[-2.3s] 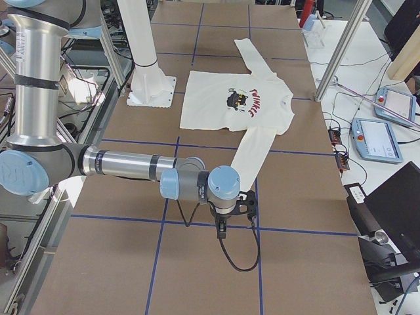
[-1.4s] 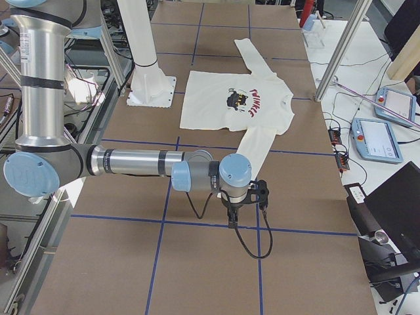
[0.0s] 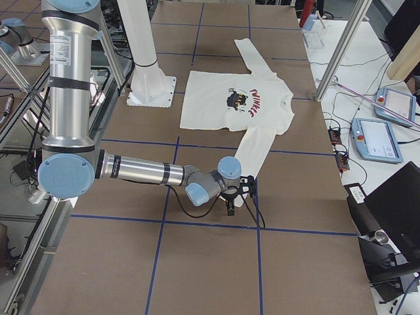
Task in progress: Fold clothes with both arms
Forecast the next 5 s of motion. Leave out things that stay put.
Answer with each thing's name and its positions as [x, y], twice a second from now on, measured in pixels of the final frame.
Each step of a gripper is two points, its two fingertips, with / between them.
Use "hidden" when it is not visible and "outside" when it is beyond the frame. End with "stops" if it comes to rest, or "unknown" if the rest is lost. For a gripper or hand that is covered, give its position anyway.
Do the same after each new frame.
white long-sleeved shirt: [241, 109] [241, 109] [241, 109] [241, 109] [241, 108] [241, 107] [241, 103] [240, 100] stops
robot's left gripper: outside outside outside outside outside outside outside outside outside/[245, 0] outside/[246, 2] [247, 17]/[246, 22]
robot's right gripper: [228, 193]/[230, 212] [227, 194]/[229, 213] [228, 198]/[229, 210] [232, 199]/[232, 201] [239, 187]/[239, 188] [256, 145]/[256, 146] [265, 89]/[265, 89] [247, 60]/[247, 60] [237, 59]/[237, 60] [234, 57]/[235, 68] [242, 70]/[241, 82]

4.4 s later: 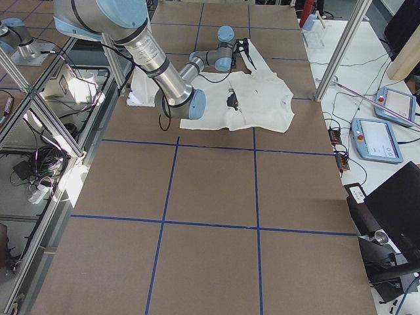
robot's left gripper: outside/[246, 1] [247, 14]/[246, 19] [242, 31]/[244, 37] [241, 35]/[243, 41] [241, 36]/[242, 42] [240, 38]/[242, 43] [241, 41]/[242, 42] [242, 42]/[242, 42] [246, 44]/[246, 44] [255, 50]/[255, 50] [247, 77]/[247, 77]
robot's right gripper: [234, 56]/[235, 67] [241, 68]/[240, 80] [244, 90]/[244, 102] [244, 105]/[245, 117] [244, 107]/[245, 119] [244, 107]/[245, 120] [244, 107]/[245, 120] [243, 109]/[244, 122] [241, 124]/[243, 137] [237, 148]/[238, 163] [236, 152]/[237, 167]

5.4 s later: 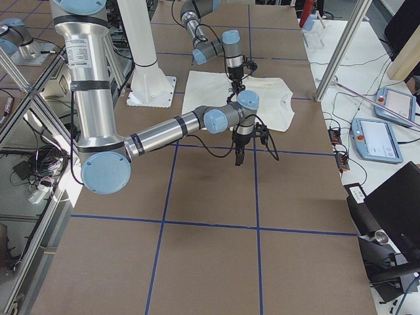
robot's left gripper: [240, 102]/[240, 102] [234, 109]/[235, 110] [233, 99]/[237, 104] [229, 71]/[230, 77] [225, 56]/[225, 61] [225, 54]/[224, 59] [225, 53]/[224, 58] [225, 53]/[224, 58] [223, 54]/[223, 59] [206, 60]/[209, 65] [190, 67]/[194, 74]
robot's right gripper: [237, 149]/[238, 165] [239, 147]/[239, 162] [241, 139]/[241, 154] [230, 122]/[227, 137] [202, 114]/[197, 127] [190, 119]/[186, 131] [188, 120]/[184, 130] [186, 125]/[186, 127] [186, 123]/[186, 123] [186, 120]/[186, 120] [186, 117]/[186, 117]

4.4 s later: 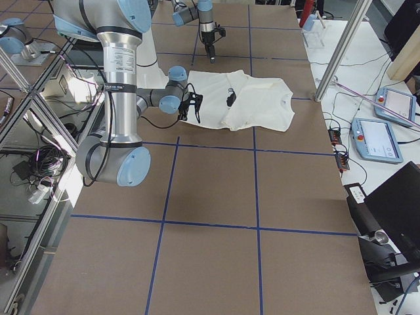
white long-sleeved shirt: [237, 101] [237, 101] [237, 101] [237, 101] [237, 101] [236, 101] [231, 99] [222, 98] [217, 97] [225, 96] [233, 95]
robot's left gripper: [209, 59]/[212, 64] [191, 67]/[194, 73] [190, 68]/[193, 74] [190, 68]/[193, 74] [191, 71]/[192, 74] [191, 72]/[192, 72] [189, 65]/[189, 65] [175, 58]/[175, 59] [173, 57]/[173, 57] [194, 53]/[194, 53] [216, 52]/[216, 52]
robot's right gripper: [185, 120]/[185, 120] [186, 118]/[186, 118] [186, 117]/[186, 117] [186, 117]/[186, 117] [186, 117]/[186, 117] [186, 117]/[186, 117] [181, 112]/[181, 112] [168, 109]/[168, 109] [168, 106]/[168, 106] [198, 101]/[198, 101] [232, 105]/[232, 105]

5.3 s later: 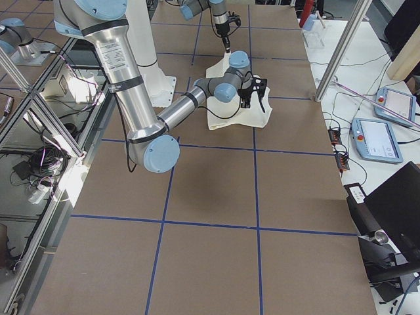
white long-sleeved shirt: [238, 95] [240, 96] [243, 97] [244, 97] [245, 98] [245, 98] [245, 98] [245, 98] [245, 98] [227, 105] [209, 113]
robot's left gripper: [228, 52]/[228, 53] [249, 58]/[249, 59] [256, 61]/[256, 62] [258, 62]/[258, 62] [258, 62]/[258, 64] [256, 59]/[259, 65] [255, 58]/[259, 64] [255, 58]/[259, 64] [255, 57]/[259, 63] [254, 58]/[258, 64] [249, 62]/[253, 67]
robot's right gripper: [248, 107]/[248, 107] [259, 115]/[259, 115] [267, 119]/[267, 119] [271, 118]/[271, 118] [271, 115]/[271, 116] [264, 108]/[262, 118] [233, 116]/[230, 130] [223, 119]/[220, 131] [221, 124]/[220, 126] [206, 123]/[206, 124] [164, 119]/[164, 120]

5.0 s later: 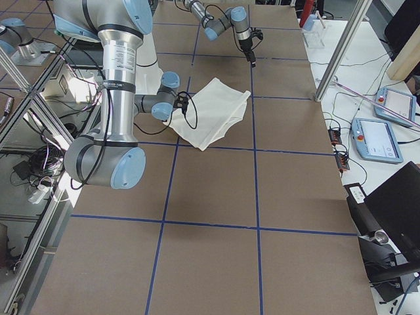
white long-sleeved shirt: [209, 113] [208, 113] [207, 114] [206, 114] [209, 112] [211, 111] [225, 105] [240, 99] stops
robot's left gripper: [248, 62]/[253, 67] [233, 68]/[237, 72] [212, 76]/[217, 81] [209, 81]/[214, 85] [212, 83]/[214, 85] [220, 81]/[221, 81] [247, 77]/[247, 77] [271, 80]/[271, 81] [276, 82]/[277, 83] [279, 69]/[285, 74] [266, 57]/[270, 63]
robot's right gripper: [163, 119]/[163, 120] [168, 103]/[167, 115] [193, 90]/[192, 105] [199, 89]/[197, 104] [199, 89]/[197, 105] [199, 90]/[197, 106] [200, 91]/[198, 106] [202, 92]/[200, 107] [203, 92]/[201, 108] [205, 97]/[202, 112] [211, 100]/[209, 113]

